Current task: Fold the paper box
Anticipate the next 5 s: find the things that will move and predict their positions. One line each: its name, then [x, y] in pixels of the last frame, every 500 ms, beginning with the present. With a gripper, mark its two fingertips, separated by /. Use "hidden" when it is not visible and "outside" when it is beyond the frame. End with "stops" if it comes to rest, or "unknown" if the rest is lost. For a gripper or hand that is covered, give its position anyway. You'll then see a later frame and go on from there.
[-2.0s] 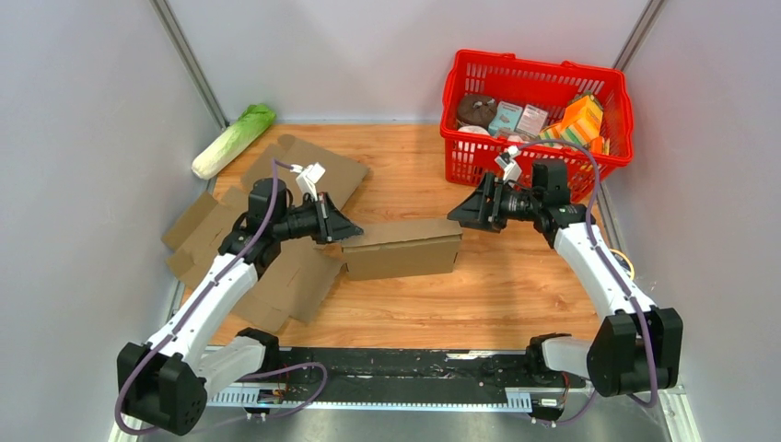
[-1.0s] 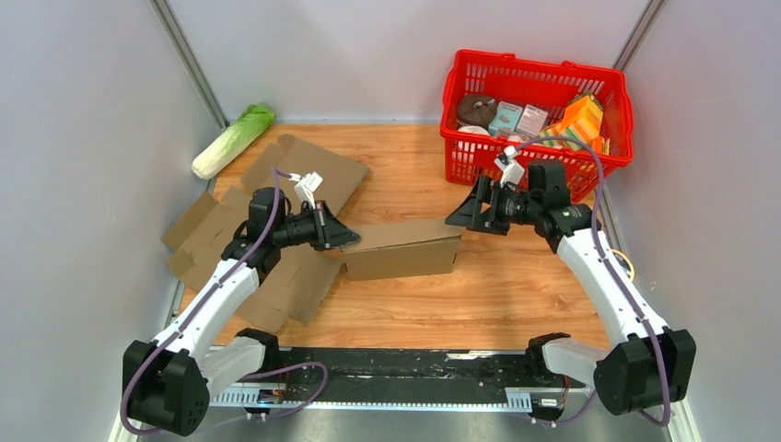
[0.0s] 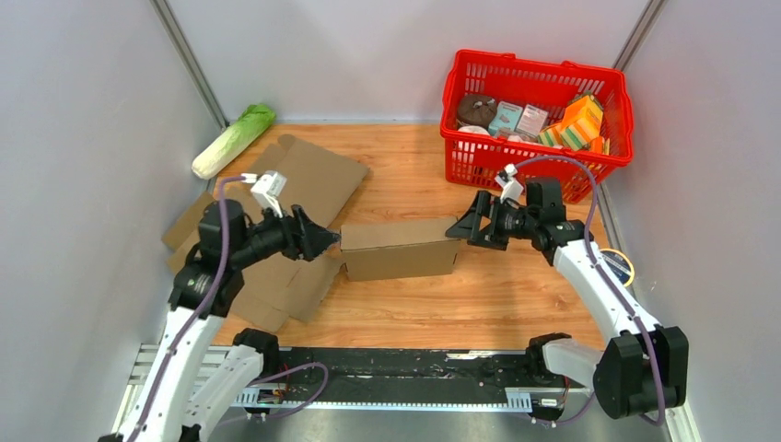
closed brown cardboard box: [402, 249] [402, 249] [416, 270] [422, 306] [438, 303] [488, 259] [519, 256] stops
robot's left gripper: [322, 229]/[340, 234] [342, 241]/[345, 241] [331, 280]/[347, 281] [339, 295]/[355, 288] [376, 290]/[387, 286] [443, 229]/[452, 225] [463, 233]/[477, 229] [339, 204]/[362, 206] [262, 271]/[291, 264] [253, 268]/[286, 254] [273, 252]/[303, 238]
robot's right gripper: [447, 232]/[467, 240] [445, 233]/[462, 236] [467, 257]/[495, 271] [460, 261]/[488, 276] [452, 268]/[482, 278] [510, 233]/[539, 254] [543, 219]/[573, 239] [471, 179]/[508, 188] [331, 294]/[358, 297] [347, 254]/[347, 254] [342, 272]/[361, 275]

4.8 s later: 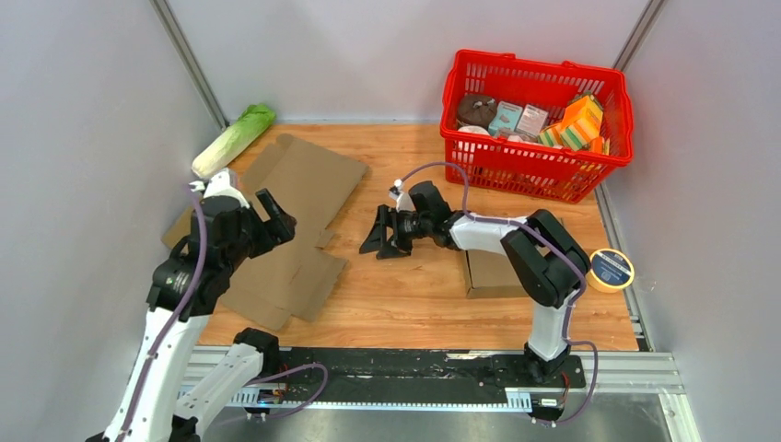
unfolded cardboard box blank: [267, 230] [267, 230] [299, 198] [312, 203] [333, 195] [350, 188] [331, 181] [314, 181] [317, 191] [320, 194] [330, 203]
robot's left gripper: [262, 233]/[293, 219] [269, 275]/[297, 256] [316, 242]/[343, 254] [367, 209]/[390, 227] [371, 220]/[392, 234] [379, 225]/[379, 225] [341, 169]/[341, 169] [310, 142]/[310, 142] [303, 134]/[303, 134] [300, 131]/[300, 131] [294, 137]/[294, 137]
robot's right gripper: [359, 251]/[375, 256] [322, 282]/[331, 285] [371, 217]/[372, 217] [384, 220]/[385, 220] [390, 216]/[390, 216] [385, 197]/[410, 211] [375, 257]/[400, 235] [353, 234]/[389, 213] [347, 246]/[380, 219] [333, 257]/[369, 229] [365, 209]/[381, 202]

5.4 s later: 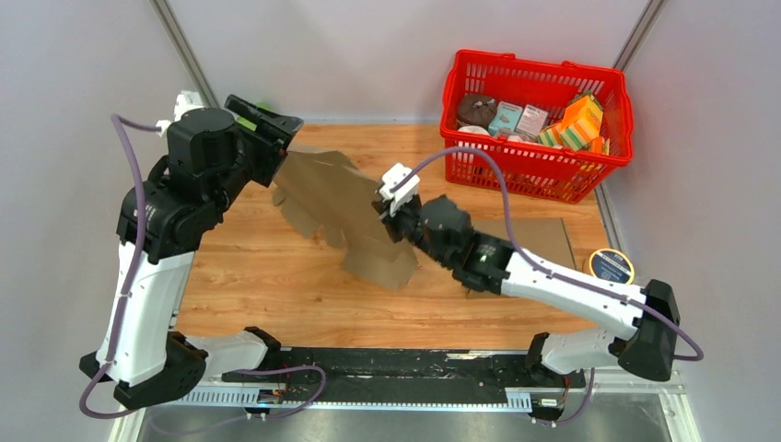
unfolded cardboard box blank: [342, 212] [388, 191] [372, 237] [347, 239] [349, 240] [350, 240] [353, 242] [352, 241] [352, 237] [356, 232] [358, 226]
robot's left gripper: [285, 148]/[299, 118] [278, 99]/[302, 110] [277, 130]/[296, 150] [296, 145]/[311, 152] [377, 150]/[380, 149] [373, 125]/[390, 129] [388, 145]/[392, 148] [381, 146]/[381, 146] [381, 148]/[386, 152] [403, 157]/[412, 163] [328, 163]/[328, 163]
robot's right gripper: [375, 202]/[375, 202] [412, 172]/[412, 172] [437, 221]/[437, 221] [411, 207]/[411, 207] [409, 200]/[409, 200] [409, 200]/[410, 199] [411, 201]/[411, 200] [415, 202]/[420, 198] [409, 187]/[409, 187] [409, 184]/[409, 184] [414, 172]/[414, 172]

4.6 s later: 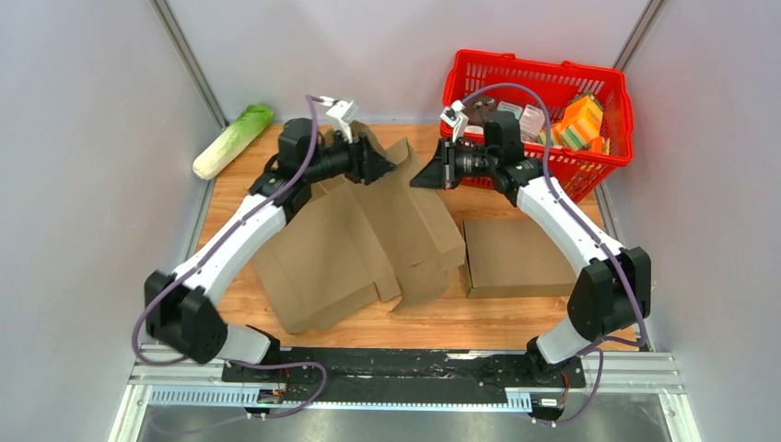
unfolded cardboard box blank: [356, 231] [358, 225] [358, 221] [357, 217] [363, 213] [370, 229] [373, 241] [373, 247] [368, 248] [362, 246] [361, 247]
robot's left gripper: [384, 159]/[395, 164] [322, 172]/[322, 172] [309, 152]/[309, 152] [323, 152]/[323, 152] [335, 175]/[335, 175] [328, 157]/[346, 158] [348, 133]/[369, 139] [350, 148]/[364, 153] [333, 161]/[333, 161] [306, 163]/[306, 163] [305, 170]/[305, 170]
robot's right gripper: [410, 182]/[410, 182] [414, 169]/[414, 169] [415, 170]/[415, 170] [413, 166]/[413, 166] [409, 163]/[409, 163] [413, 166]/[413, 166] [405, 164]/[405, 164] [393, 171]/[393, 170] [386, 174]/[411, 153] [379, 158]/[410, 161] [352, 162]/[365, 197]

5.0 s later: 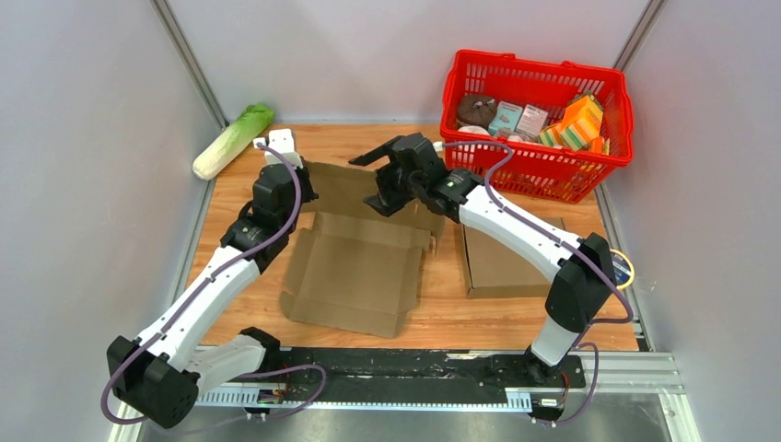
robot's left gripper: [305, 170]/[305, 170] [303, 178]/[303, 178] [287, 193]/[303, 191] [281, 203]/[301, 199] [315, 150]/[328, 148] [316, 156]/[323, 156] [317, 159]/[317, 159] [299, 149]/[299, 149] [301, 163]/[301, 163] stops
robot's right gripper: [353, 161]/[366, 197] [360, 158]/[366, 186] [358, 165]/[360, 175] [351, 149]/[366, 171] [362, 170]/[393, 178] [377, 169]/[407, 178] [371, 163]/[397, 185] [353, 127]/[368, 163] [345, 150]/[359, 185] [353, 141]/[367, 176] [355, 148]/[364, 174]

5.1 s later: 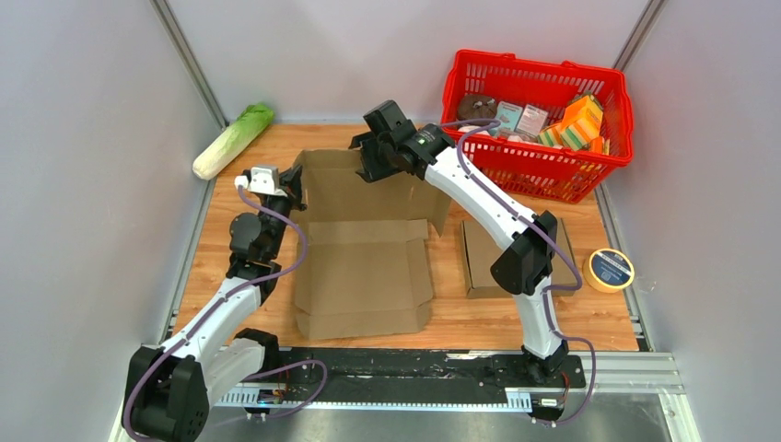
unfolded cardboard box blank: [366, 241] [372, 242] [379, 245] [376, 238] [375, 236] [373, 233] [375, 233] [377, 233] [372, 230] [363, 218] [364, 212]
robot's left gripper: [299, 164]/[299, 164] [298, 168]/[302, 168] [287, 213]/[288, 213] [327, 241]/[327, 241] [327, 252]/[327, 252] [318, 263]/[318, 263] [308, 247]/[313, 243] [260, 230]/[266, 224] [278, 216]/[282, 212] [276, 202]/[278, 199] [284, 218]/[286, 216]
robot's right gripper: [354, 148]/[360, 168] [353, 156]/[353, 157] [355, 163]/[355, 163] [357, 157]/[357, 157] [358, 154]/[358, 155] [357, 155]/[357, 156] [354, 153]/[354, 153] [352, 155]/[352, 155] [346, 158]/[346, 158] [328, 154]/[328, 154] [332, 161]/[332, 161]

